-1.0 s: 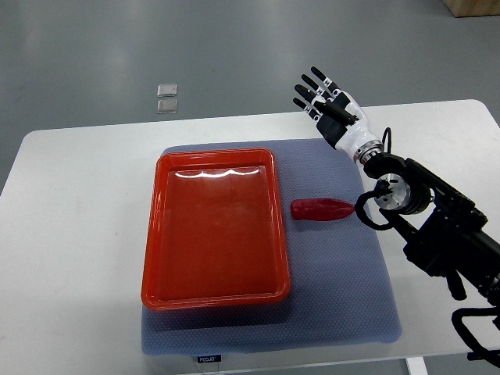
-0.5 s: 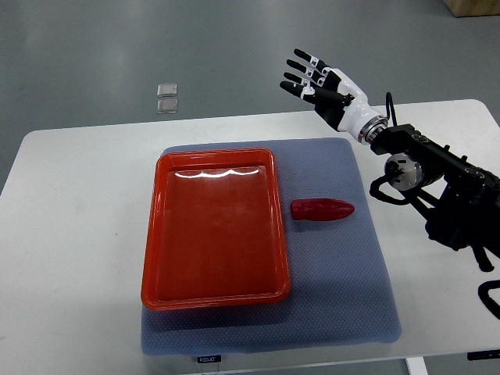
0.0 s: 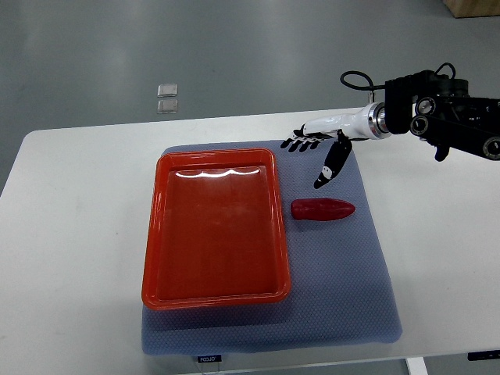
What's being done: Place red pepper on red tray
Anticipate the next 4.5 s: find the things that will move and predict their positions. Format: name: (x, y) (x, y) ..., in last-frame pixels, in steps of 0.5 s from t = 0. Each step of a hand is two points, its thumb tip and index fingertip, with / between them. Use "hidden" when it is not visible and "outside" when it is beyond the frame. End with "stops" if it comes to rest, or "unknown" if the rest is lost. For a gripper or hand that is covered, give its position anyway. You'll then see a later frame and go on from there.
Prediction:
red pepper: (322, 209) (322, 209) (322, 209) (324, 203) (330, 185) (243, 160) (216, 193) (220, 201) stops
black and white robot hand: (316, 186)/(282, 147) (317, 204)/(284, 167) (320, 220)/(291, 185) (325, 217)/(303, 191) (337, 195)/(319, 176) (254, 170)/(234, 151) (223, 201)/(206, 183) (230, 219)/(207, 189) (220, 183)/(204, 145) (200, 123)/(199, 80)

